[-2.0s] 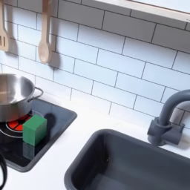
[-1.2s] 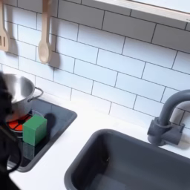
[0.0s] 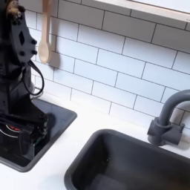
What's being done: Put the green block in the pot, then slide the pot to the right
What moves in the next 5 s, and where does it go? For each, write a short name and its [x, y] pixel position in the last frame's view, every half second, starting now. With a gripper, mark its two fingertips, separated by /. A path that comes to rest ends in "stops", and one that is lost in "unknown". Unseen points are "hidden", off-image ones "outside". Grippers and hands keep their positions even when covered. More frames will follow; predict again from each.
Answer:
green block: [35, 130] [35, 130] [35, 130] [35, 130] [35, 130] [35, 130] [35, 130] [35, 130] [35, 130] [35, 130] [31, 125]
black robot gripper: [0, 141]/[24, 155] [0, 121]/[30, 134] [4, 109]/[37, 122] [12, 107]/[43, 118] [16, 113]/[44, 123] [18, 119]/[45, 130] [19, 125]/[46, 136] [20, 131]/[46, 141] [21, 134]/[46, 144] [22, 135]/[45, 145] [20, 130]/[42, 139]

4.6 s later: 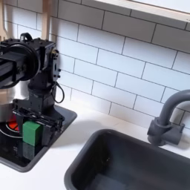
green block: [35, 130] [31, 124] [27, 118] [18, 103] [9, 79] [5, 74] [4, 82] [4, 89] [3, 97] [3, 97] [4, 99]
black robot gripper: [22, 136]/[45, 145] [19, 129]/[41, 138] [16, 122]/[38, 130] [9, 107]/[29, 114] [1, 84]/[21, 90] [0, 77]/[16, 83] [0, 77]/[17, 84] [0, 78]/[17, 85] [0, 78]/[18, 86] [0, 89]/[17, 98] [0, 98]/[18, 108]

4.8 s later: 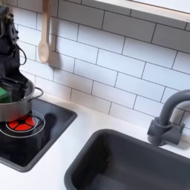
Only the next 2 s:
green block: [3, 97] [5, 102] [7, 107] [12, 114] [15, 119]
silver metal pot: [11, 98] [14, 103] [17, 108] [22, 115] [26, 120]
black robot gripper: [0, 96]/[16, 106] [1, 101]/[20, 111] [1, 106]/[24, 117] [7, 111]/[31, 123] [13, 115]/[36, 127]

